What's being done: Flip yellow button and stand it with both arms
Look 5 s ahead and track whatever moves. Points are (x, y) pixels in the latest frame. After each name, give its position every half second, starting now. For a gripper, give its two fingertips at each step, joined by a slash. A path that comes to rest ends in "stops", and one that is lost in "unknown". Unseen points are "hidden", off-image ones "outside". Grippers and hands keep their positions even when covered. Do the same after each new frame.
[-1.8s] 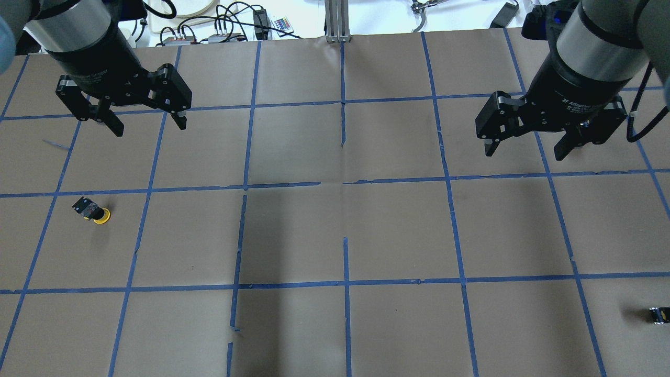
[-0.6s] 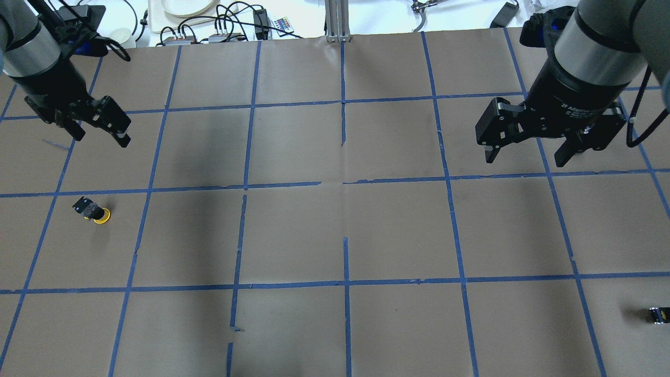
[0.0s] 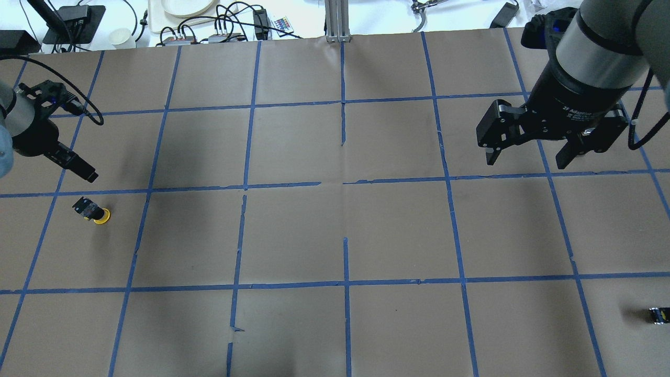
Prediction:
yellow push button: (92, 212) (92, 212) (92, 212) (92, 212) (94, 210) (136, 200) (206, 187) (276, 174) (334, 155) (360, 132) (367, 124)
robot's left gripper: (64, 158)/(95, 177) (74, 180)/(95, 204) (73, 197)/(91, 221) (76, 200)/(92, 220) (86, 202)/(93, 211) (100, 192)/(106, 201) (181, 180)/(187, 186) (265, 171)/(271, 171) (328, 156)/(334, 150) (351, 131)/(355, 121) (354, 125)/(359, 112)
robot's right gripper: (492, 160)/(556, 164) (492, 159)/(557, 163) (493, 156)/(558, 161) (493, 158)/(557, 163) (496, 155)/(561, 163) (490, 142)/(549, 169) (465, 129)/(510, 172) (474, 117)/(505, 171) (468, 99)/(485, 153) (451, 99)/(460, 151) (434, 81)/(436, 132)

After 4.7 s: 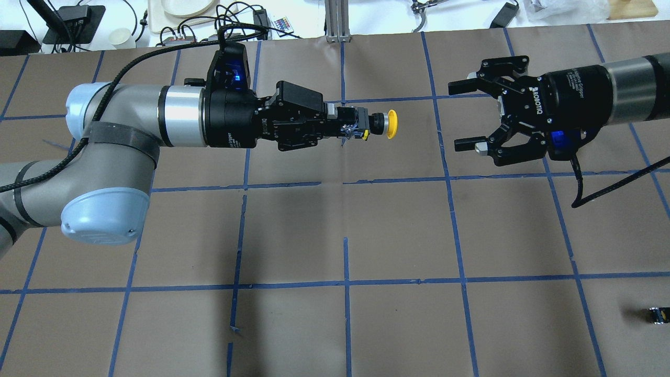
yellow push button: (366, 124) (368, 124) (369, 125) (370, 127) (370, 127) (370, 127) (370, 126) (371, 125) (371, 124) (384, 119) (444, 126)
robot's left gripper: (353, 128)/(357, 116) (355, 124)/(359, 111) (355, 127)/(360, 114) (356, 132)/(360, 120) (356, 131)/(360, 120) (356, 131)/(360, 120) (356, 131)/(360, 120) (356, 131)/(360, 119) (356, 131)/(360, 119) (343, 137)/(352, 100) (311, 121)/(322, 82)
robot's right gripper: (447, 92)/(453, 144) (421, 84)/(424, 136) (406, 100)/(410, 150) (403, 100)/(405, 149) (390, 104)/(393, 152) (388, 102)/(391, 150) (382, 105)/(386, 152) (378, 114)/(379, 136) (378, 113)/(379, 135) (381, 109)/(382, 131) (453, 111)/(460, 134)

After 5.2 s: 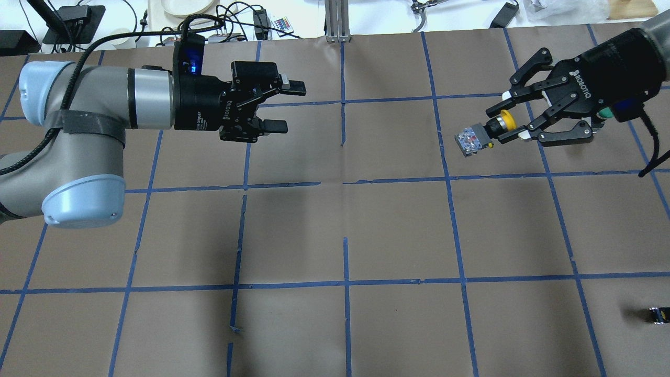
yellow push button: (486, 133) (537, 144) (586, 154) (611, 148) (620, 155) (629, 163) (629, 174) (624, 185) (623, 193) stops
robot's left gripper: (289, 126)/(306, 91) (246, 154)/(279, 133) (183, 143)/(232, 136) (155, 103)/(209, 101) (144, 96)/(201, 95) (142, 92)/(198, 91) (142, 82)/(199, 80) stops
robot's right gripper: (488, 118)/(498, 140) (539, 136)/(557, 155) (577, 143)/(600, 153) (601, 140)/(624, 143) (631, 152)/(652, 151) (631, 157)/(651, 158) (626, 165)/(645, 168) (618, 179)/(636, 182) (618, 185)/(637, 188) (618, 187)/(637, 190) (614, 185)/(644, 190)

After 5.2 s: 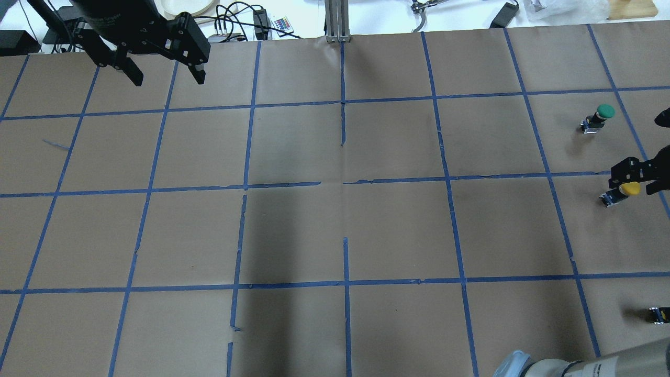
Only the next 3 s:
robot's left gripper: (144, 82)/(200, 80) (140, 80)/(197, 78) (142, 86)/(199, 83) (142, 86)/(199, 83) (142, 88)/(198, 86) (146, 93)/(202, 91) (149, 94)/(204, 91)
robot's right gripper: (614, 184)/(650, 190) (645, 170)/outside (617, 146)/outside (542, 167)/(603, 170) (505, 172)/(566, 173) (491, 154)/(551, 156) (480, 154)/(540, 157)

